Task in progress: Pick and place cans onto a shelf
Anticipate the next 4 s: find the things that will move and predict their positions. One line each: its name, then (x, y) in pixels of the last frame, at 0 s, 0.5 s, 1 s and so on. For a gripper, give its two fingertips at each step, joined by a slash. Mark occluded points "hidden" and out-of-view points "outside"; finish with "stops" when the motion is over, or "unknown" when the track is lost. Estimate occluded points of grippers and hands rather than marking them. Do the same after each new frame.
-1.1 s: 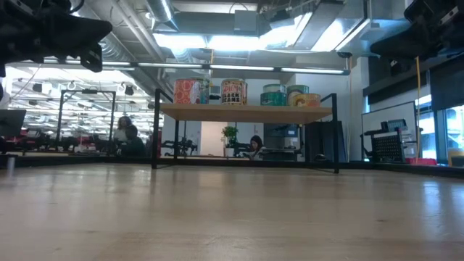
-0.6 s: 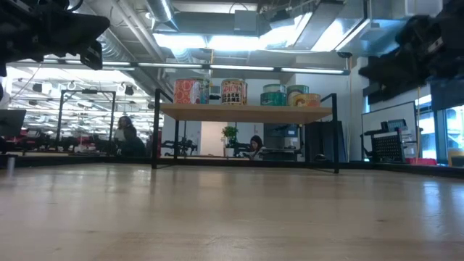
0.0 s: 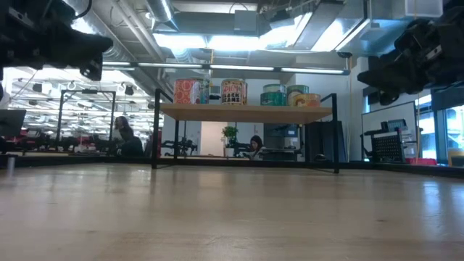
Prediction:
robot's left gripper: (111, 42)/(111, 42) (114, 61)/(114, 61) stops

